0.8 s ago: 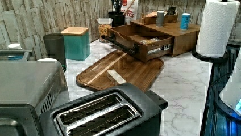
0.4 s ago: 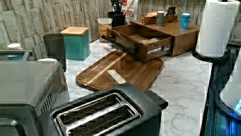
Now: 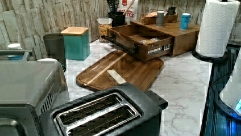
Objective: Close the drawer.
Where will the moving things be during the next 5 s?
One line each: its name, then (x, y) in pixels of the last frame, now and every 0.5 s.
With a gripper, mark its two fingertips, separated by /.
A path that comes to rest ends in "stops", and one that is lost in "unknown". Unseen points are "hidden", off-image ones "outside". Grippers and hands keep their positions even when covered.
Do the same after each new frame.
wooden drawer with black handle: (140, 42) (140, 42) (140, 42) (140, 42) (140, 42) (142, 41) (144, 41) (147, 40) (157, 37) (162, 35) (163, 35)
black robot gripper: (113, 15)/(115, 14) (112, 31)/(114, 30) (111, 45)/(113, 44) (110, 48)/(112, 48) (111, 48)/(113, 47) (113, 48)/(115, 47) (116, 48)/(118, 47) (120, 47)/(123, 46) (132, 43)/(134, 42) (138, 42)/(140, 41) (139, 41)/(141, 41)

